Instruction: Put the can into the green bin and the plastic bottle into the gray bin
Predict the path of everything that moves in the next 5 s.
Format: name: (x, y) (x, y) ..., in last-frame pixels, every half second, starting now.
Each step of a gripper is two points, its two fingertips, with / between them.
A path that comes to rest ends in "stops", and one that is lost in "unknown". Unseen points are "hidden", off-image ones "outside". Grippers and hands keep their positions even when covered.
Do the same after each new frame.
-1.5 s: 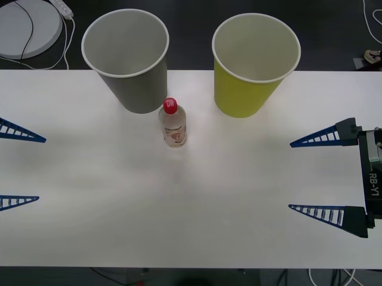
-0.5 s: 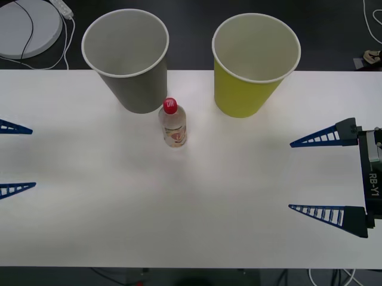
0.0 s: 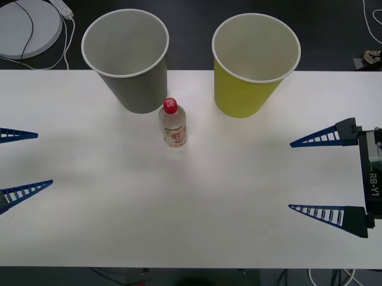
robot's left gripper: (50, 181)/(37, 138) (80, 175)/(62, 137) (95, 170)/(74, 134) (112, 168)/(90, 135) (139, 159)/(117, 128) (148, 155)/(126, 124) (155, 150)/(132, 120) (163, 145)/(140, 116) (171, 141)/(149, 111) (181, 138)/(159, 108) (188, 133)/(167, 103)

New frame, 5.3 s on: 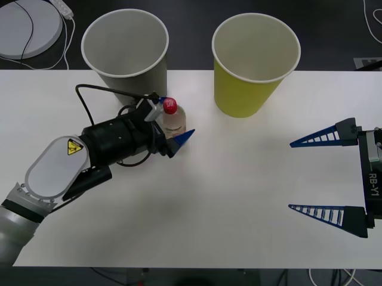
clear plastic bottle with red cap: (173, 124) (173, 124) (173, 124) (174, 122) (170, 122) (164, 126) (158, 129) (144, 130) (125, 128) (103, 119) (83, 119)
robot's left gripper: (193, 131)/(171, 102) (194, 131)/(173, 102) (191, 126)/(176, 106) (185, 120)/(180, 113) (182, 119)/(177, 112) (178, 123)/(172, 116) (171, 126)/(166, 119) (160, 128)/(154, 121) (139, 124)/(133, 117) (122, 114)/(115, 106) (101, 117)/(94, 109)

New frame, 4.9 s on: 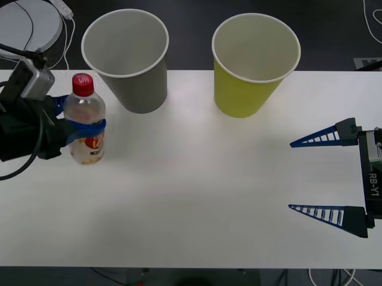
clear plastic bottle with red cap: (85, 120) (66, 113) (46, 106) (34, 97) (26, 86) (30, 71) (34, 57) (39, 43) (55, 28) (71, 14) (82, 7)
robot's left gripper: (104, 117)/(97, 108) (84, 116)/(77, 107) (67, 106)/(61, 97) (58, 98)/(52, 89) (49, 87)/(44, 77) (55, 77)/(51, 68) (59, 62)/(55, 54) (63, 44)/(59, 36) (78, 25)/(74, 17) (92, 18)/(89, 10) (101, 11)/(98, 3)

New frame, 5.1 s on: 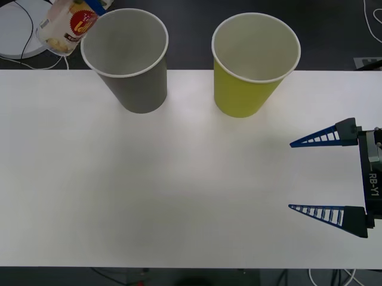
clear plastic bottle with red cap: (84, 6) (101, 1) (110, 1) (114, 4) (124, 46) (123, 64) (121, 67) (122, 66) stops
robot's left gripper: (103, 10)/(99, 1) (119, 5)/outside (129, 5)/outside (131, 5)/outside (139, 16)/outside (139, 16)/outside (137, 26)/outside (122, 41)/(108, 10) (110, 61)/(98, 28) (102, 82)/(91, 47) (107, 99)/(96, 63)

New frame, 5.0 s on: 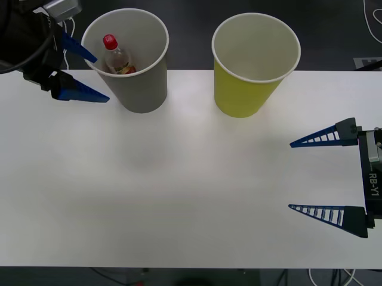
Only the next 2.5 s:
robot's left gripper: (107, 99)/(96, 63) (111, 117)/(101, 79) (101, 139)/(96, 96) (91, 158)/(89, 111) (82, 176)/(86, 127) (75, 189)/(81, 138)

